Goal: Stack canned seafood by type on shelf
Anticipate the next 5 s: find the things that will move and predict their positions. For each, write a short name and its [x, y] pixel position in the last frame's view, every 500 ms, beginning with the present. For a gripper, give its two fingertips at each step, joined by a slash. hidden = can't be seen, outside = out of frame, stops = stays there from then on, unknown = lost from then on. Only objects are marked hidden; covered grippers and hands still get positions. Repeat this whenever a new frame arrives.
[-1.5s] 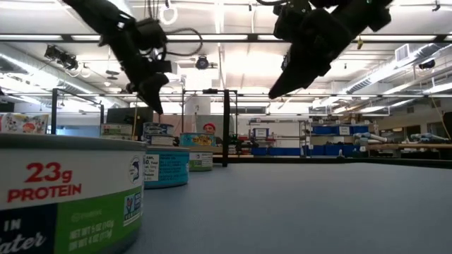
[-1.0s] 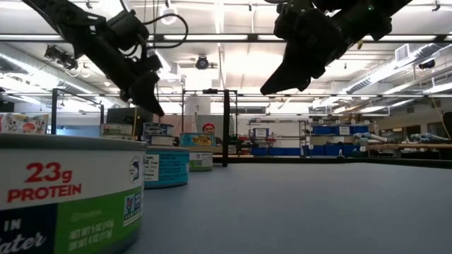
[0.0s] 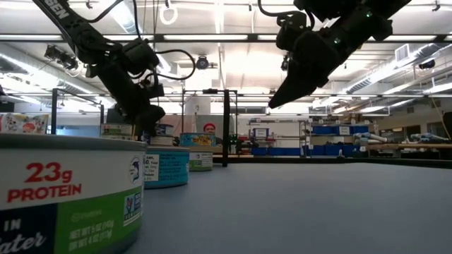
green and white tuna can: [194, 161] [194, 161] [194, 161] [194, 161] [194, 161] [194, 161] [197, 161] [198, 148] [196, 162] stops
robot's left gripper: [155, 135]/[155, 135] [166, 131]/[166, 131] [186, 115]/[186, 115] [179, 115]/[179, 115] [172, 126]/[167, 130] [177, 150]/[172, 156] [181, 155]/[180, 158] [202, 123]/[202, 123] [196, 101]/[196, 101] [177, 138]/[171, 141] [173, 145]/[167, 149]
robot's right gripper: [270, 106]/[270, 106] [276, 111]/[276, 112] [299, 108]/[299, 113] [296, 95]/[296, 101] [288, 92]/[286, 97] [283, 97]/[279, 99] [282, 97]/[278, 98] [277, 93]/[273, 94] [260, 102]/[256, 102] [237, 146]/[231, 139] [234, 140]/[229, 134]

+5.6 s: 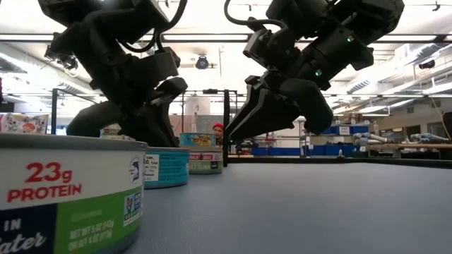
green and white tuna can: [200, 162] [198, 149] [207, 159] [209, 162] [209, 162] [204, 162] [200, 161] [196, 153] [190, 147] [188, 146] [187, 145]
robot's left gripper: [174, 157]/[172, 159] [195, 128]/[195, 128] [212, 115]/[212, 115] [196, 136]/[196, 136] [199, 135]/[199, 135] [187, 149]/[187, 149] [187, 161]/[187, 161] [188, 163]/[188, 163] [184, 167]/[184, 167] stops
robot's right gripper: [232, 137]/[228, 132] [235, 137]/[232, 128] [230, 132]/[228, 114] [229, 152]/[224, 137] [228, 153]/[228, 153] [212, 140]/[212, 139] [215, 170]/[215, 170] [208, 152]/[208, 152] [201, 133]/[201, 132] [196, 126]/[196, 125] [192, 119]/[193, 119]

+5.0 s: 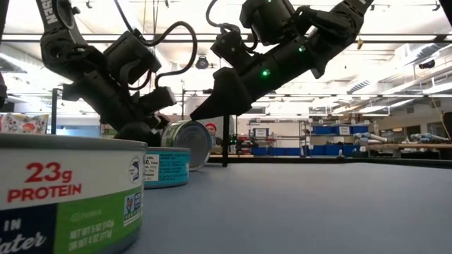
green and white tuna can: [186, 145] [186, 145] [186, 145] [186, 145] [188, 146] [188, 146] [188, 146] [188, 146] [189, 146] [181, 133] [162, 106]
robot's left gripper: [180, 169]/[180, 169] [163, 140]/[163, 140] [160, 126]/[162, 121] [171, 133]/[180, 127] [172, 133]/[180, 130] [174, 131]/[183, 126] [175, 132]/[182, 128] [179, 130]/[187, 127] [176, 134]/[184, 132] [176, 140]/[180, 142] [161, 102]/[164, 106]
robot's right gripper: [192, 119]/[193, 119] [192, 120]/[194, 120] [192, 121]/[194, 120] [192, 121]/[194, 120] [193, 121]/[194, 121] [192, 122]/[194, 121] [193, 122]/[194, 121] [193, 122]/[194, 121] [192, 121]/[194, 120] [193, 121]/[195, 120] [216, 98]/[218, 97]

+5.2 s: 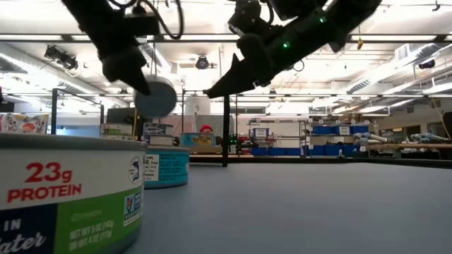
green and white tuna can: [155, 97] [105, 107] [99, 117] [105, 126] [110, 136] [112, 139] [112, 138] [111, 138] [105, 138] [97, 138] [96, 138]
robot's left gripper: [145, 87]/[148, 93] [95, 92]/[98, 100] [89, 115]/[91, 124] [90, 120]/[93, 128] [94, 124]/[98, 134] [89, 124]/[92, 135] [100, 124]/[100, 125] [110, 128]/[110, 128] [96, 136]/[96, 136] [92, 136]/[92, 136] [105, 116]/[105, 116]

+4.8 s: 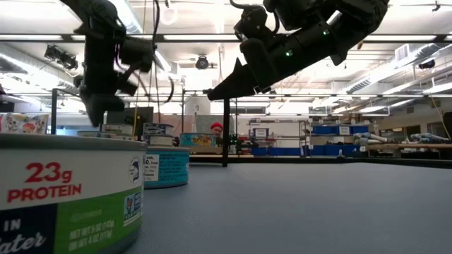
robot's left gripper: [96, 127]/[96, 127] [112, 112]/[112, 112] [117, 118]/[118, 118] [117, 124]/[117, 124] [121, 120]/[121, 120] [117, 124]/[117, 125] [119, 124]/[119, 124] [110, 114]/[110, 114] [93, 132]/[93, 132] [102, 127]/[102, 127] [138, 96]/[138, 96]

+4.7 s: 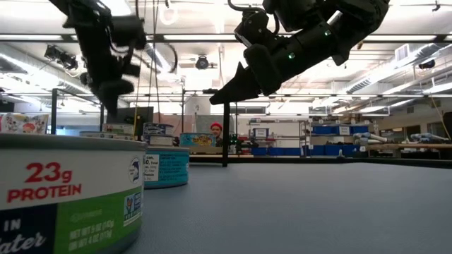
robot's left gripper: [115, 116]/[116, 116] [150, 93]/[150, 93] [155, 107]/[155, 107] [174, 79]/[174, 79] [177, 84]/[177, 84] [177, 82]/[177, 82] [177, 85]/[177, 85] [175, 90]/[175, 90] [168, 104]/[168, 104] [165, 109]/[165, 109] [165, 109]/[165, 109]
robot's right gripper: [211, 101]/[211, 101] [212, 102]/[212, 102] [212, 102]/[212, 102] [207, 97]/[207, 97] [207, 96]/[207, 96] [211, 114]/[211, 114] [211, 108]/[211, 108] [330, 142]/[329, 142] [409, 134]/[396, 139] outside outside

